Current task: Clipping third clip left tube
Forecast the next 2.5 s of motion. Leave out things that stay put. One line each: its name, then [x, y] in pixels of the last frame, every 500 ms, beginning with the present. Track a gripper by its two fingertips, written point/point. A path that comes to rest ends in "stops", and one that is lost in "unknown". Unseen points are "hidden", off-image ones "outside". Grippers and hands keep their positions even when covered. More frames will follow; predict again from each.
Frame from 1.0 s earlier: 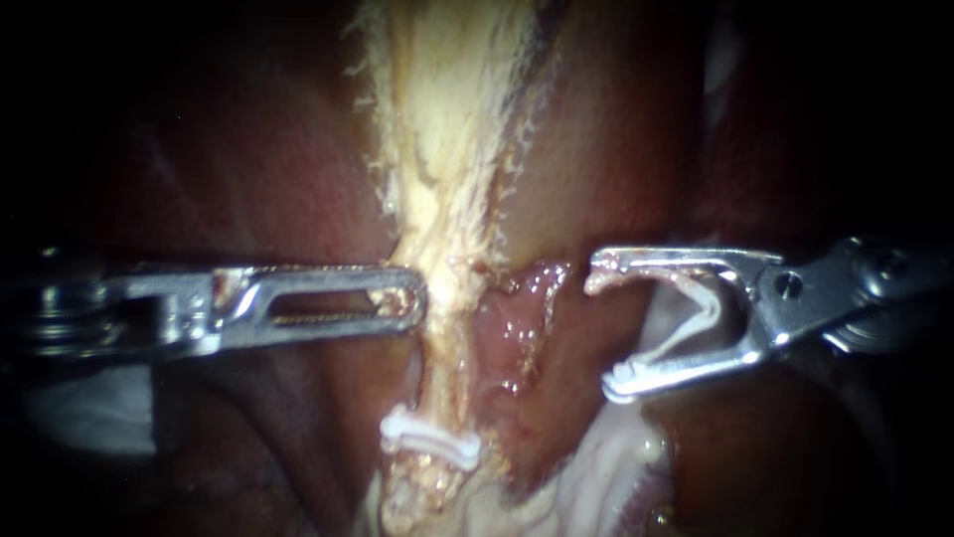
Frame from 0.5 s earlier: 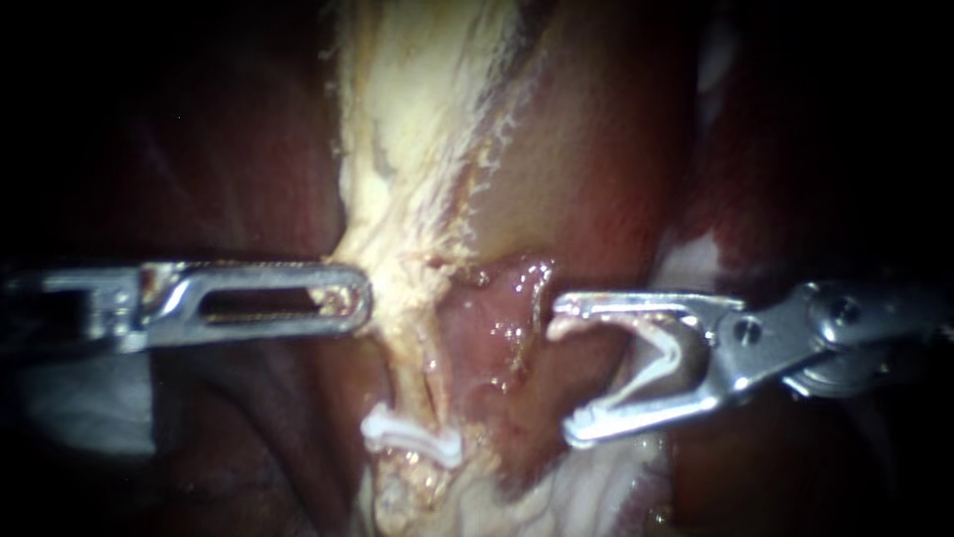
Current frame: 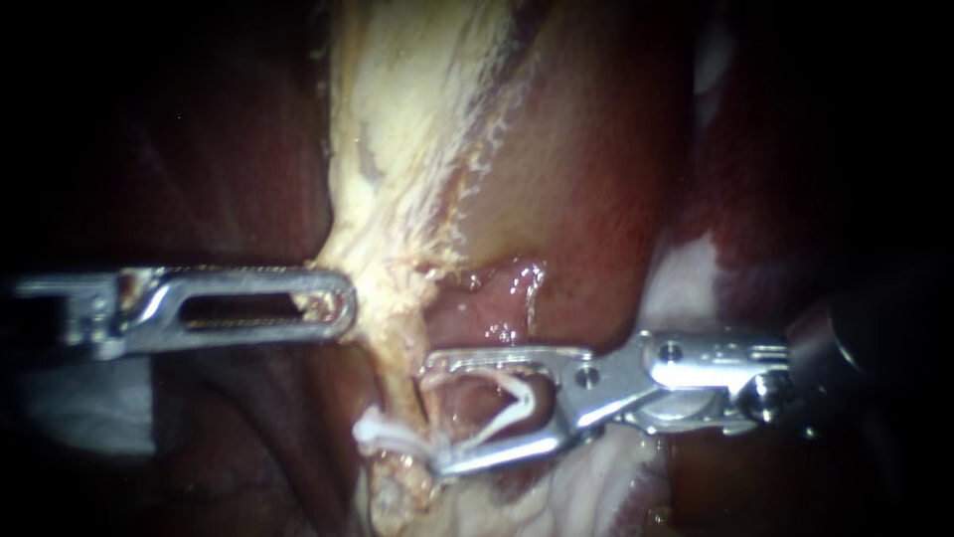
white surgical clip: [483, 409] [440, 406] [406, 437] [370, 443] [368, 391] [376, 368]
pair of white surgical clips: [401, 439] [392, 440] [387, 452] [377, 452] [392, 437] [394, 439]
right gripper: [423, 374]/[435, 467] [398, 368]/[386, 459] [349, 410]/[359, 498] [307, 422]/[325, 509] [303, 368]/[315, 449] [316, 368]/[317, 391]

